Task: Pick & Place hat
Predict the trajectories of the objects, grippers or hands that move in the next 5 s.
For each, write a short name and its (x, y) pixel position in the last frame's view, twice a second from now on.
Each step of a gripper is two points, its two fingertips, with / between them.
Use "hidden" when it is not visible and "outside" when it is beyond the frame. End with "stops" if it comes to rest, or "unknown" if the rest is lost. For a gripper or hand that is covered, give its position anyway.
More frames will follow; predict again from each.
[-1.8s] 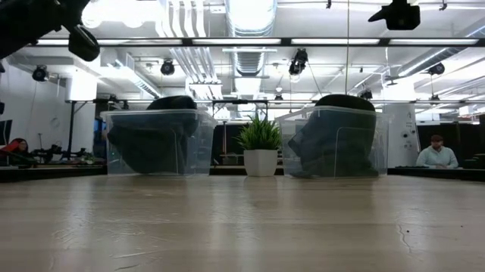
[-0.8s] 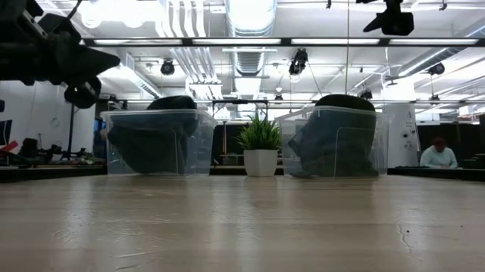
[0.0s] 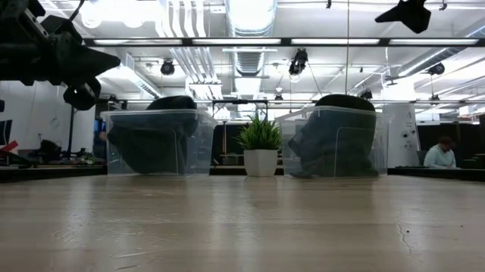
robot's right gripper: outside/(376, 21) outside/(362, 20) outside/(366, 12) outside/(375, 6) outside outside/(392, 6) outside/(392, 11) (401, 18)/(383, 41) (382, 43)/(371, 58) (384, 61)/(376, 70) (392, 60)/(392, 60)

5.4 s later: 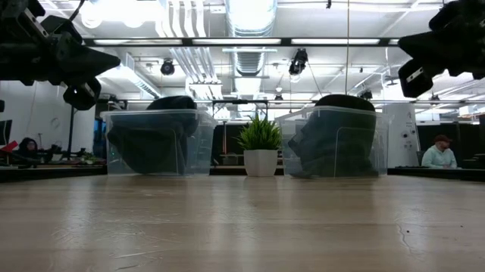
robot's right gripper: (400, 44)/(400, 44) (400, 45)/(400, 45) (395, 49)/(395, 49) (394, 58)/(394, 58) stops

